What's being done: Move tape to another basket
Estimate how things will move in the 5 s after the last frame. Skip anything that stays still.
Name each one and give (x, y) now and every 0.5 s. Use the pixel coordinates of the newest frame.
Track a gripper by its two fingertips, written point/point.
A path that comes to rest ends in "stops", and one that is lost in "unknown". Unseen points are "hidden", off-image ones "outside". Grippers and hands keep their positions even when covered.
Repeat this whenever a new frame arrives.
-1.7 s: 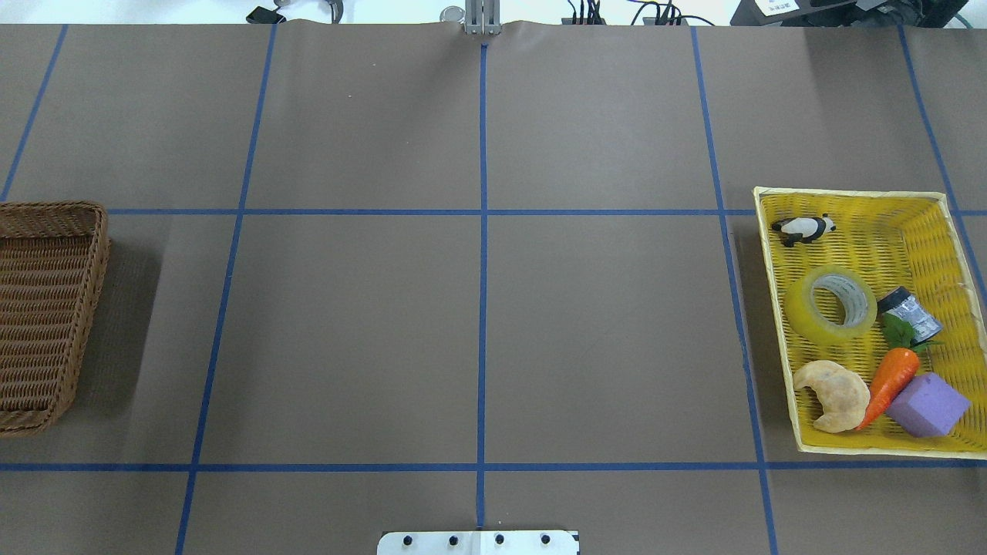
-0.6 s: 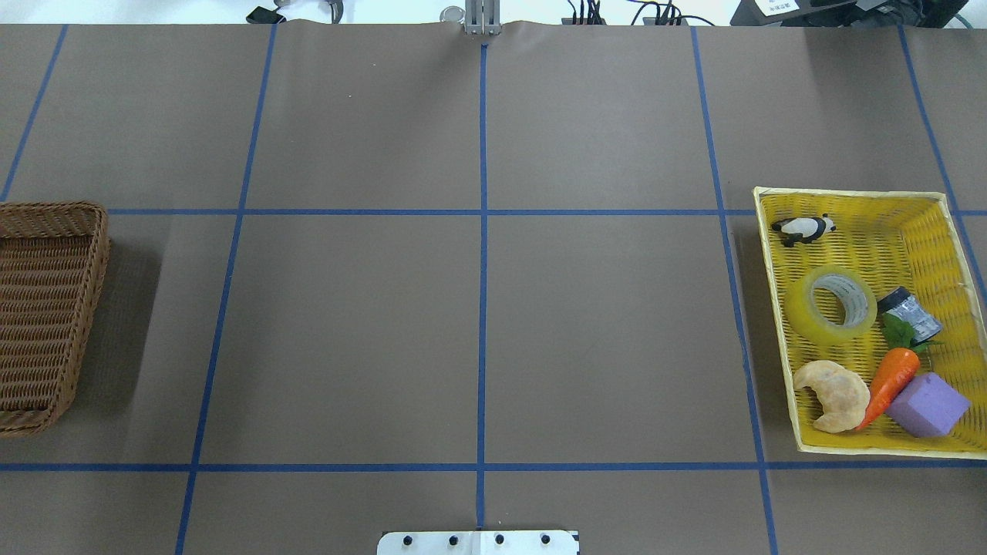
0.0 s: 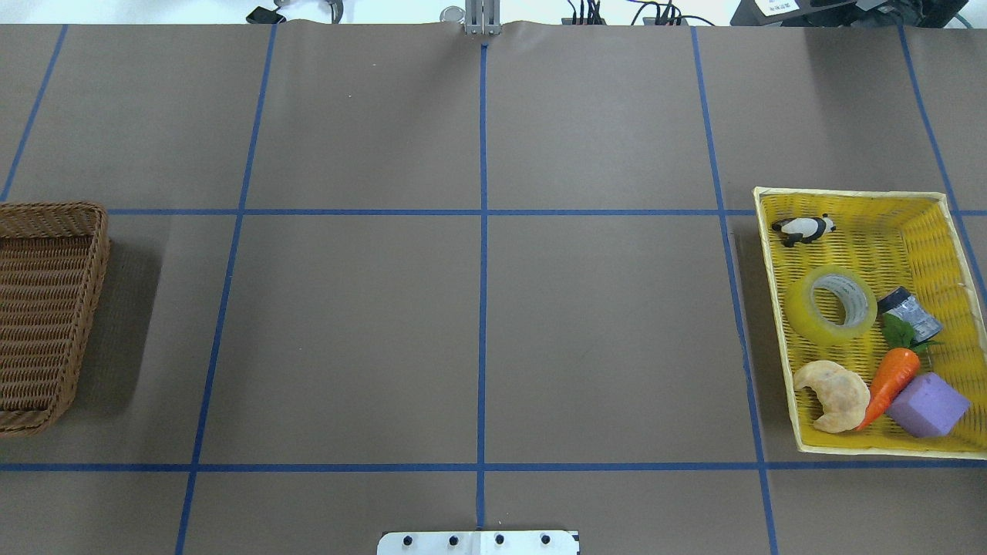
yellow tape roll: (831, 304) (831, 304) (831, 304) (831, 304) (831, 304) (830, 301) (825, 287) (831, 247) (784, 199) (729, 180) (672, 170)
robot's left gripper: outside outside outside outside outside outside outside outside outside outside outside/(21, 74)
robot's right gripper: outside (916, 193)/(961, 164) (858, 244)/(899, 216) (842, 280)/(881, 252) (839, 292)/(876, 264) (844, 287)/(862, 273) (853, 275)/(861, 268) (863, 235)/(871, 228) (818, 185)/(828, 179) (759, 171)/(770, 167) (706, 163)/(717, 160)

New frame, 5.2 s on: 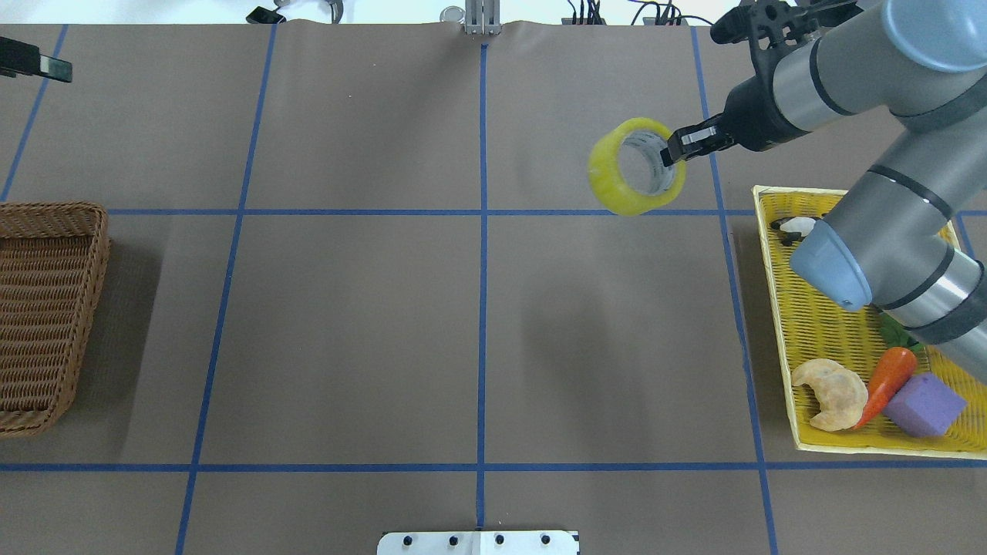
yellow tape roll: (637, 166) (535, 172) (440, 177) (387, 190) (355, 210) (342, 219) stops
robot's left gripper: (38, 74)/(85, 78) (142, 107)/(185, 111) (228, 140)/(270, 141) (263, 153)/(301, 159) (280, 168)/(316, 178) (282, 171)/(318, 181) (287, 178)/(322, 189) (291, 184)/(327, 196) (296, 190)/(331, 201) (311, 197)/(332, 203) (311, 198)/(332, 204)
robot's right gripper: (666, 161)/(678, 157) (570, 169)/(583, 166) (475, 176)/(490, 174) (420, 189)/(435, 187) (388, 208)/(403, 205) (378, 216)/(393, 213) (374, 220)/(389, 218) (377, 222)/(391, 219) (375, 222)/(390, 219) (371, 216)/(389, 213) (359, 219)/(420, 212)

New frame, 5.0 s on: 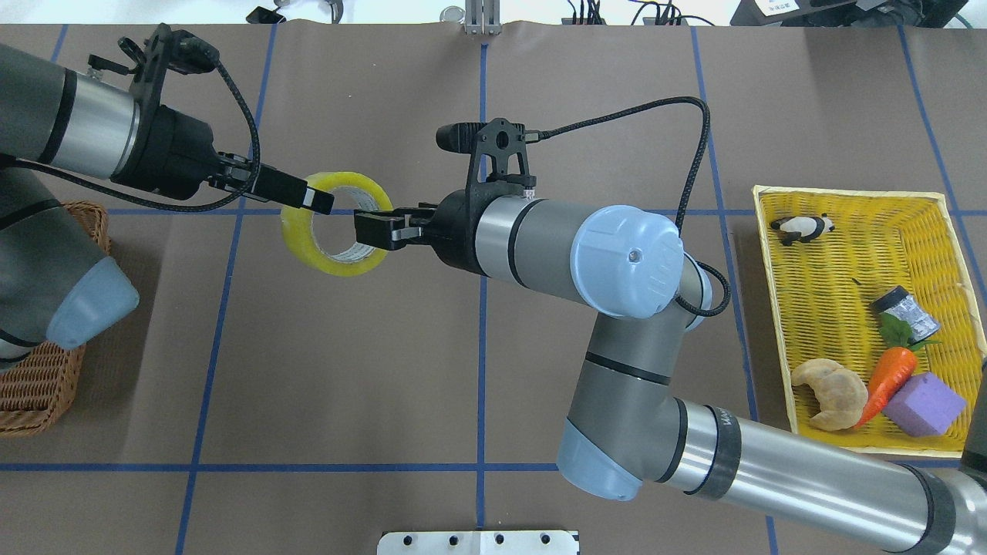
yellow tape roll: (338, 224) (332, 226) (298, 229) (194, 231) (93, 234) (37, 269) (0, 296) (11, 286) (33, 280) (54, 282) (54, 282)
robot's left gripper: (311, 198)/(332, 204) (309, 200)/(330, 206) (291, 210)/(312, 216) (221, 218)/(242, 221) (62, 222)/(81, 217) outside outside outside outside outside outside
robot's right gripper: (359, 219)/(417, 212) (373, 226)/(437, 217) (455, 192)/(515, 187) (631, 141)/(687, 132) (804, 150)/(861, 133) (950, 163)/outside outside outside outside stops

